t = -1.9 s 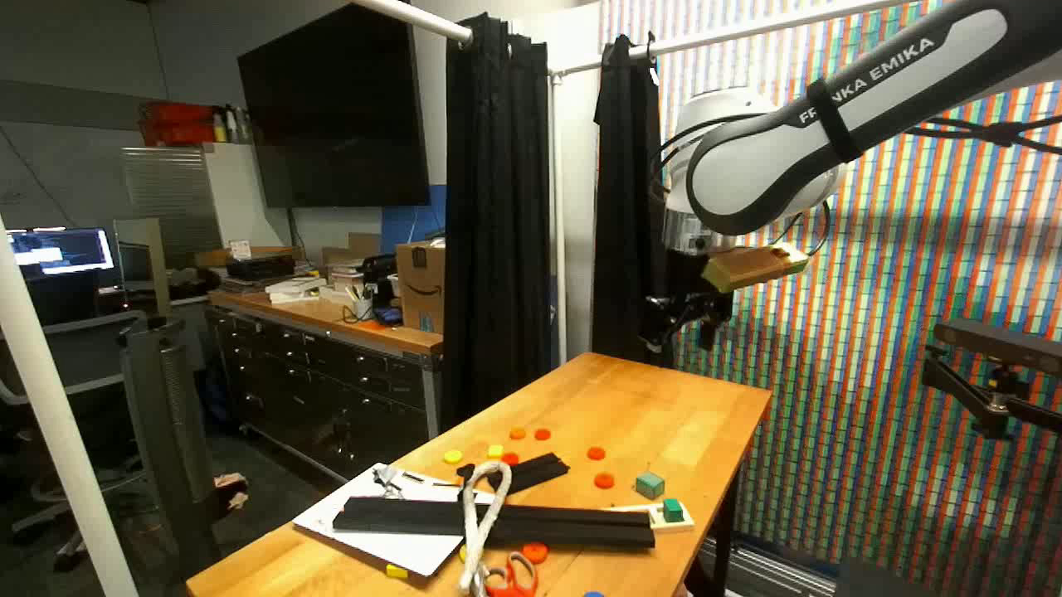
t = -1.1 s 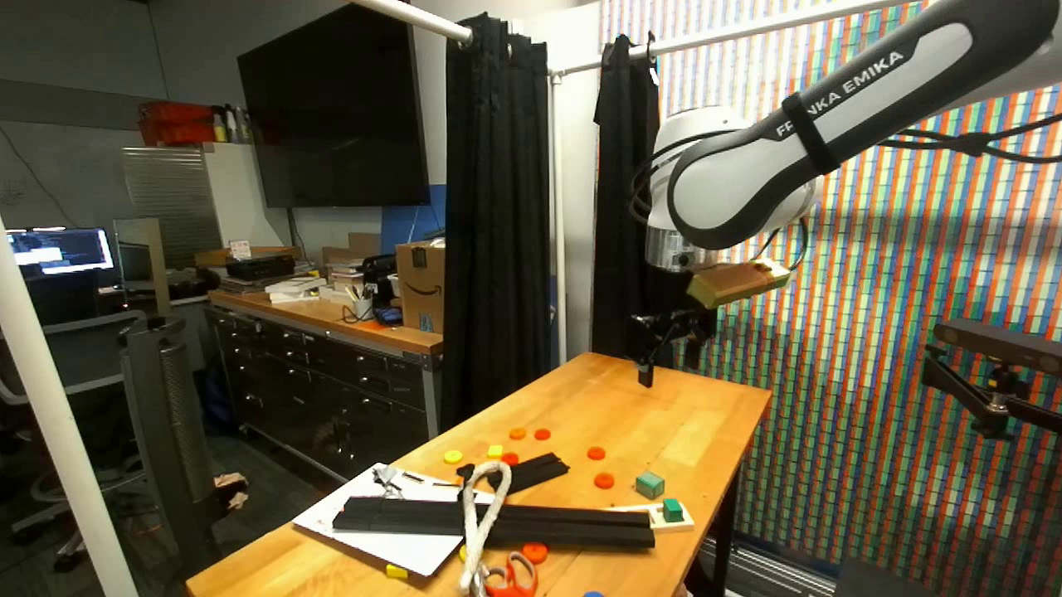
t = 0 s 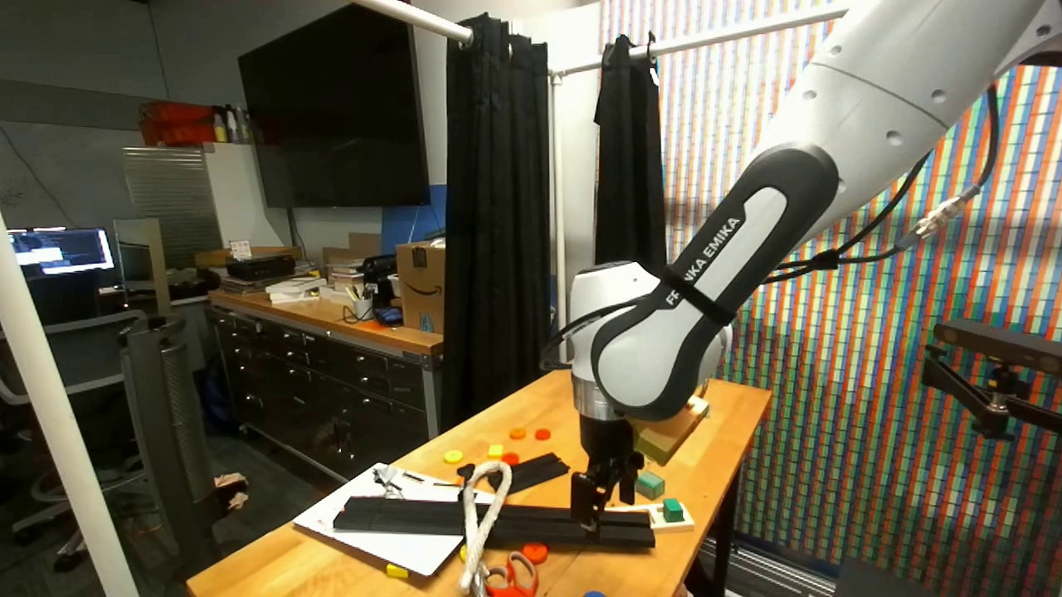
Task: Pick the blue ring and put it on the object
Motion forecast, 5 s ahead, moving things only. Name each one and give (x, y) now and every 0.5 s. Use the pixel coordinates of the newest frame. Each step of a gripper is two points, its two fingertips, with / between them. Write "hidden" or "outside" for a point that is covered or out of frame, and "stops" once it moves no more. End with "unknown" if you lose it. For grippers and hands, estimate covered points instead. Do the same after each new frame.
blue ring: (594, 595) (594, 595) (594, 595) hidden hidden hidden hidden hidden hidden (571, 574) (539, 567)
gripper: (625, 501)/(595, 539) (620, 536)/(593, 577) (617, 557)/outside (614, 575)/outside (604, 580)/outside (601, 583)/outside (594, 591)/outside (591, 595)/outside (584, 583)/outside (575, 562)/(562, 586) (536, 549)/(522, 576)

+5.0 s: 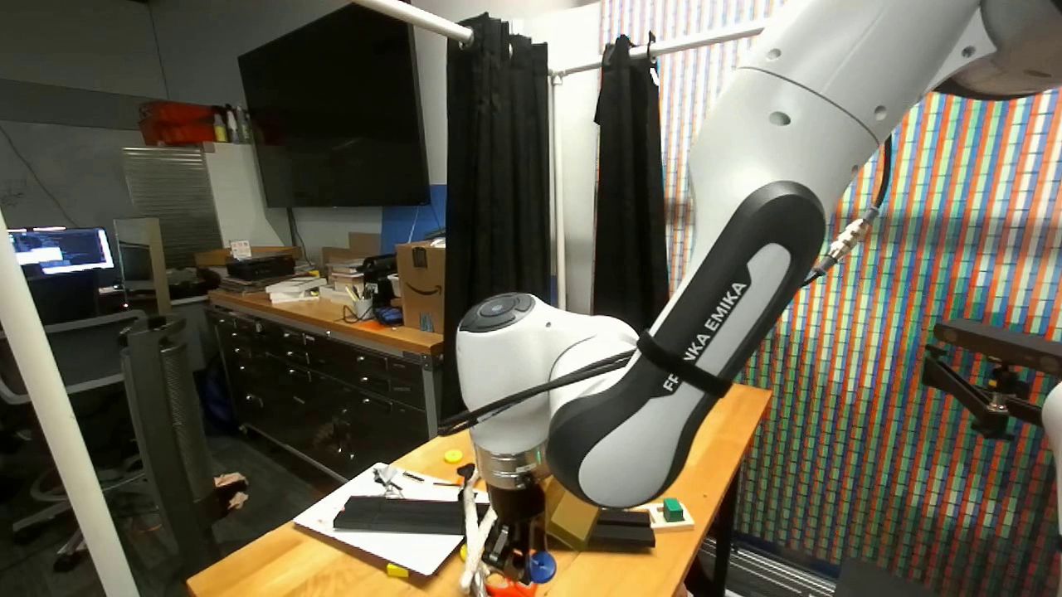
blue ring: (539, 567) (506, 572) hidden hidden hidden hidden hidden hidden hidden hidden hidden
gripper: (536, 549)/(522, 576) (501, 555)/(485, 584) (474, 595)/outside outside outside outside outside outside stops

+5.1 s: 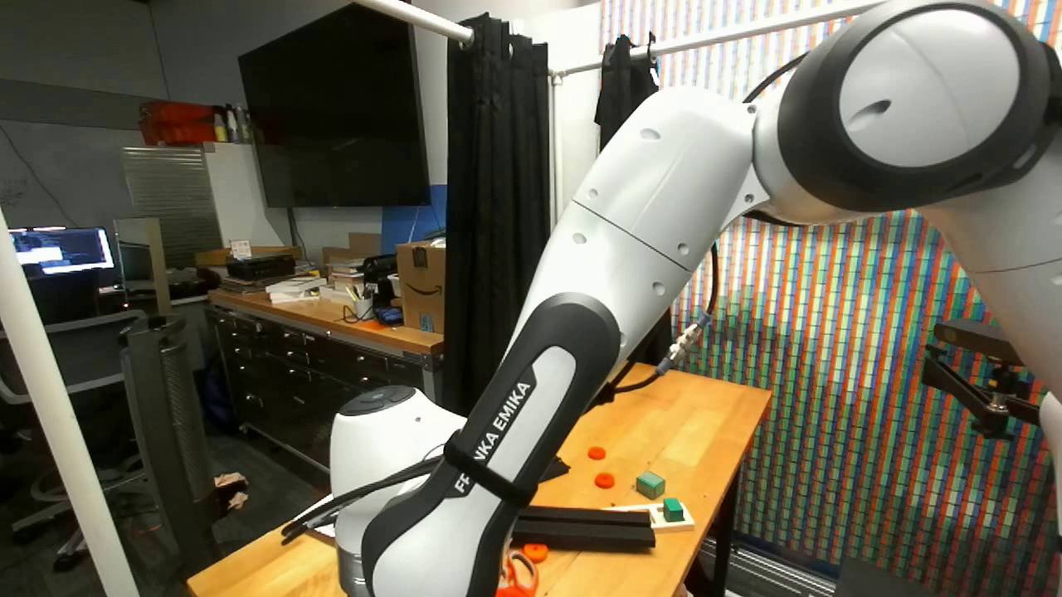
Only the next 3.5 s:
gripper: outside outside outside outside (458, 538)/outside (572, 430)/(530, 475) (675, 375)/(658, 410) (732, 340)/(741, 370)

